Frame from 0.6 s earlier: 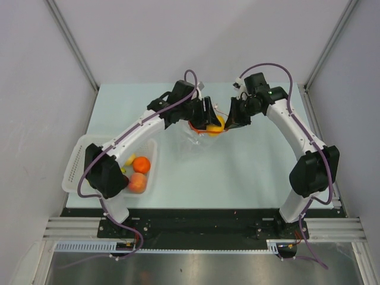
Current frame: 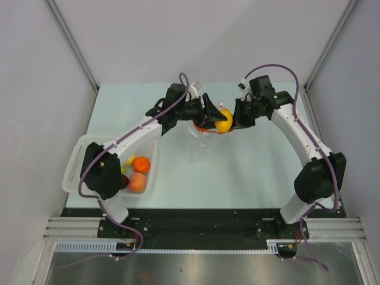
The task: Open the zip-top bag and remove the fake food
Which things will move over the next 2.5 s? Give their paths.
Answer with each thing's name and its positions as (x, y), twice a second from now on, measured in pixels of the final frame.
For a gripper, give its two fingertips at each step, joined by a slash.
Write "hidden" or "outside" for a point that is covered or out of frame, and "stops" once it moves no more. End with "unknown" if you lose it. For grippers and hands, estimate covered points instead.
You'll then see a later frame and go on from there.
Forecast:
yellow fake lemon: (223, 121) (223, 124) (176, 128) (126, 163) (125, 171) (125, 171)
clear zip-top bag with red zipper: (208, 129) (217, 122) (223, 113) (233, 106) (227, 106) (213, 108)
robot's left gripper: (220, 126)/(227, 119) (218, 127)/(225, 125) (168, 118)/(181, 117) (116, 166)/(128, 161) (115, 172)/(131, 164) (134, 152)/(154, 147)
robot's right gripper: (230, 128)/(230, 128) (230, 120)/(230, 120) (232, 105)/(232, 105) (251, 103)/(251, 103) (230, 98)/(230, 98) (201, 89)/(214, 98)

